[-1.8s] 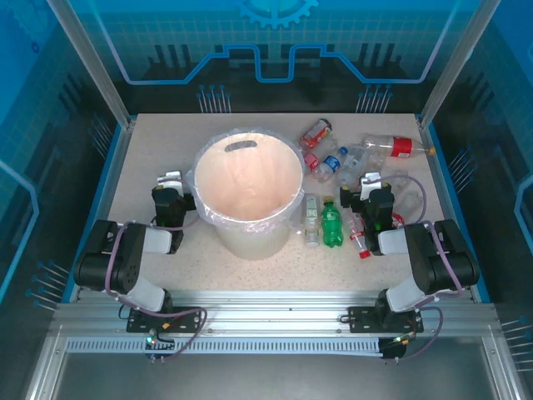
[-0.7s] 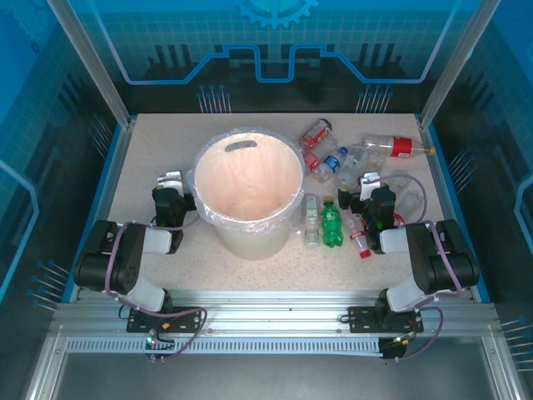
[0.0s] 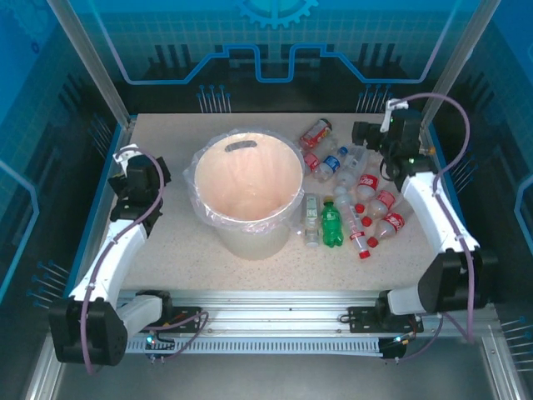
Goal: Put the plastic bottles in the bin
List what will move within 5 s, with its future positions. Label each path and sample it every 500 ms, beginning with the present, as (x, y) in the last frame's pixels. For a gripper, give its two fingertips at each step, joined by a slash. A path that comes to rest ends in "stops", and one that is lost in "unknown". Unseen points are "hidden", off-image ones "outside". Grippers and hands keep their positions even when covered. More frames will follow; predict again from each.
clear bottle with red label and orange cap: (396, 146) (396, 146) (396, 146) (396, 146) (396, 145) (396, 145) (400, 127) (343, 82) (266, 127) (249, 167) (248, 184)
robot's left gripper: (122, 176)/(152, 163) (124, 141)/(155, 129) (169, 150)/(202, 149) (172, 149)/(205, 149) (173, 149)/(205, 148) (178, 148)/(209, 148) (179, 146)/(209, 147) (190, 160)/(213, 161) (198, 166)/(213, 167) (201, 160)/(208, 161) (206, 157)/(208, 157)
robot's right gripper: (361, 127)/(393, 130) (397, 133)/(418, 152) (394, 129)/(404, 153) (390, 133)/(399, 157) (388, 138)/(396, 160) (389, 139)/(395, 156) (395, 120)/(401, 136) (350, 73)/(364, 85) (251, 135)/(268, 127) (250, 192)/(263, 178) (249, 206)/(265, 186)

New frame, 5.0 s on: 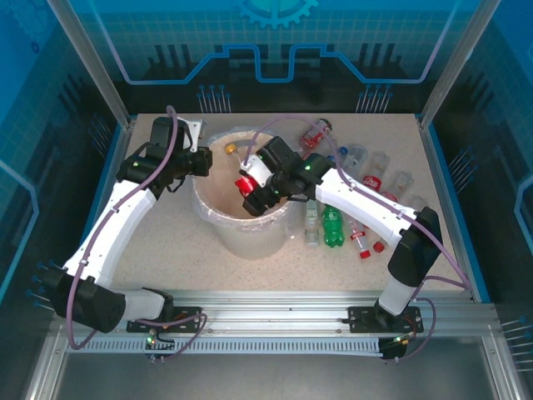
clear bottle with red label and orange cap: (248, 184) (243, 205) stops
cola bottle with red cap: (403, 222) (404, 222) (405, 223) (405, 223) (405, 222) (392, 200) (371, 164) (332, 138) (241, 153) (235, 177) (235, 189)
robot's right gripper: (249, 206)/(265, 186) (244, 201)/(263, 176) (307, 138)/(341, 130) (393, 209)/(419, 224) (389, 217)/(411, 233) (395, 216)/(411, 227) (402, 191)/(416, 200) (327, 131)/(341, 133) (235, 162)/(248, 155) (237, 190)/(248, 182) (234, 204)/(252, 188)

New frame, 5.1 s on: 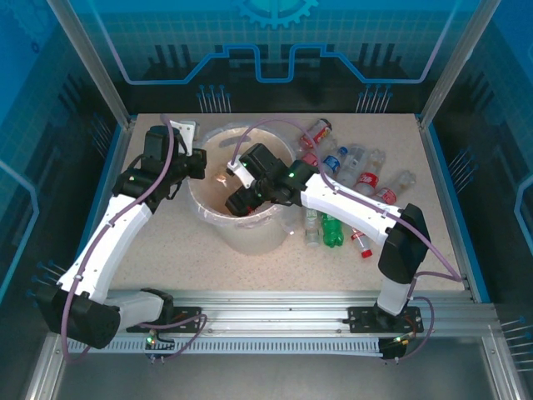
cola bottle with red cap: (235, 191) (232, 202) stops
cola bottle with red cap: (391, 193) (391, 193) (391, 193) (391, 193) (391, 193) (391, 193) (393, 194) (398, 193) (405, 158) (306, 132) (241, 150)
robot's right gripper: (233, 205)/(252, 187) (231, 190)/(254, 166) (282, 146)/(314, 130) (389, 172)/(417, 179) (388, 189)/(411, 201) (381, 189)/(400, 203) (384, 190)/(399, 202) (391, 189)/(402, 198) (396, 152)/(411, 160) (295, 134)/(308, 125) (234, 158)/(245, 146)

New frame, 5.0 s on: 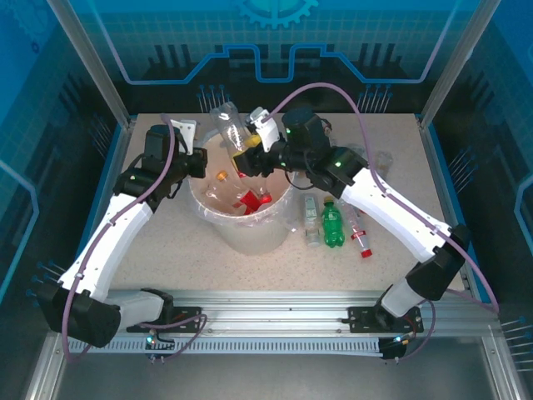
cola bottle with red cap: (241, 150) (244, 169) (251, 181) (261, 182) (266, 183) stops
green bottle with yellow cap: (332, 223) (332, 223) (332, 223) (332, 223) (332, 223) (332, 223) (333, 223) (334, 222) (333, 214) (330, 178) (304, 138)
robot's right gripper: (234, 157)/(245, 146) (237, 185)/(248, 172) (233, 190)/(251, 168) (238, 171)/(260, 146) (310, 144)/(340, 136) (330, 202)/(351, 200) (328, 222)/(345, 221) (326, 225)/(343, 223) (325, 223)/(341, 222) (324, 190)/(341, 189) (296, 139)/(314, 133)

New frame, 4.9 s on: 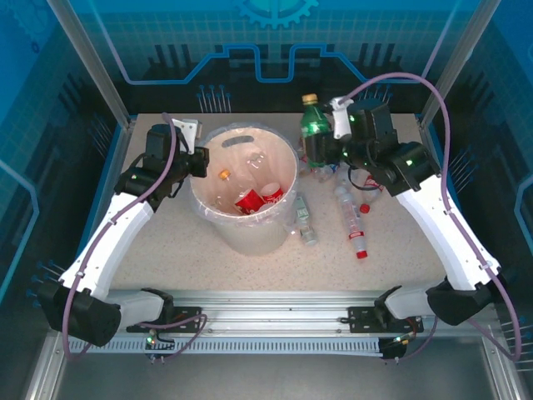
white bin with plastic liner: (245, 188) (245, 188) (246, 188) (246, 188) (246, 188) (246, 188) (245, 187) (244, 187) (240, 186) (234, 186) (243, 191)
clear bottle with red label and orange cap: (247, 199) (247, 199) (248, 200) (248, 200) (248, 200) (248, 200) (248, 199) (247, 198) (242, 198) (237, 198) (246, 202)
cola bottle with red cap: (266, 183) (266, 183) (266, 183) (266, 183) (266, 183) (266, 183) (265, 183) (263, 182) (258, 181) (252, 181) (263, 187)
green bottle with yellow cap: (316, 134) (252, 154) (262, 180) (255, 204) (254, 208) (254, 208) (253, 208) (252, 208) (248, 207) (242, 207) (248, 212)
clear bottle with white label: (304, 219) (304, 219) (304, 219) (304, 219) (304, 219) (304, 219) (304, 219) (304, 219) (308, 216) (313, 212) (328, 178)
robot's left gripper: (204, 153)/(206, 153) (204, 153)/(206, 153) (205, 152)/(207, 153) (205, 152)/(207, 152) (205, 152)/(207, 152) (205, 152)/(207, 152) (205, 152)/(207, 152) (204, 153)/(205, 153) (184, 154)/(186, 154) (189, 153)/(191, 153) (207, 152)/(209, 153)
robot's right gripper: (309, 143)/(328, 139) (250, 164)/(266, 154) (257, 190)/(274, 175) (251, 196)/(273, 176) (245, 178)/(269, 154) (315, 152)/(343, 145) (325, 200)/(348, 198) (301, 212)/(322, 213) (295, 219)/(315, 218) (302, 214)/(318, 213) (324, 175)/(340, 174)

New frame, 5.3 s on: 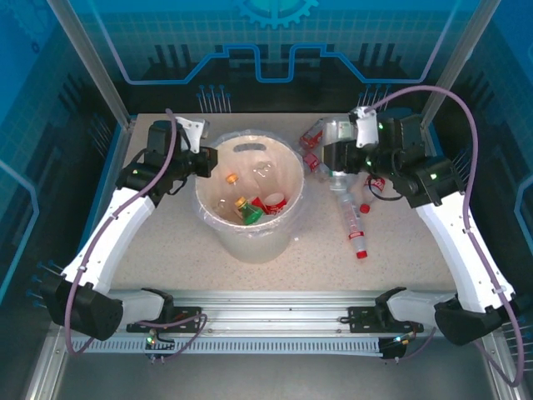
green bottle with yellow cap: (254, 217) (257, 218) (257, 219) (260, 223) (262, 227) hidden hidden hidden hidden hidden hidden
clear bottle with white label: (338, 153) (267, 162) (267, 188) (270, 196) (272, 204) stops
robot's right gripper: (326, 151)/(342, 149) (257, 167)/(271, 158) (255, 193)/(269, 182) (256, 204)/(271, 192) (253, 207)/(275, 187) (254, 193)/(277, 171) (294, 149)/(325, 133) (372, 160)/(400, 165) (367, 175)/(391, 183) (362, 183)/(382, 190) (370, 186)/(386, 191)

